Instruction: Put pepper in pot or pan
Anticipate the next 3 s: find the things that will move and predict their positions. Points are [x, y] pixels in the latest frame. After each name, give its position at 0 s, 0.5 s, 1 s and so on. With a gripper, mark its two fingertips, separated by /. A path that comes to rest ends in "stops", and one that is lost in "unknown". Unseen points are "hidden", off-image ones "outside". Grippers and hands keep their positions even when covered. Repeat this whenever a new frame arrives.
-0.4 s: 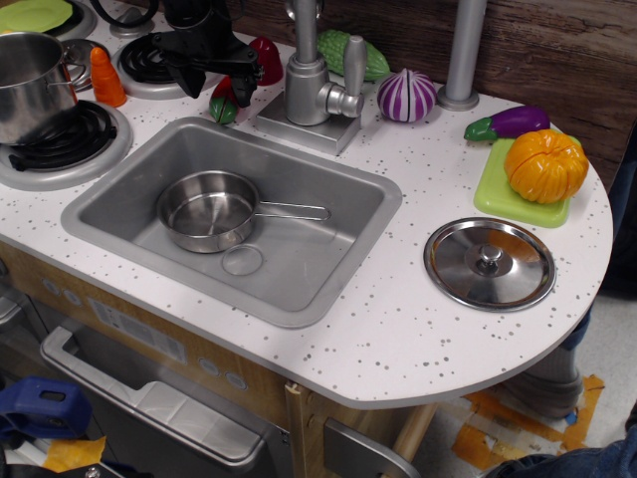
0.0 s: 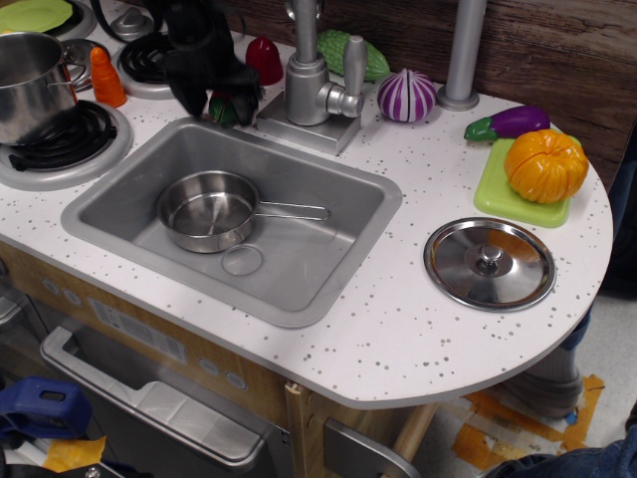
red toy chili pepper: [225, 97] [220, 92] [216, 88] [205, 106] [191, 137] [196, 162] [201, 186]
black robot gripper: [195, 116]/[245, 124] [193, 114]/[238, 123] [192, 113]/[231, 121] [184, 134]/[223, 141] [171, 169]/[215, 174] [166, 171]/[217, 176] [161, 172]/[218, 177]

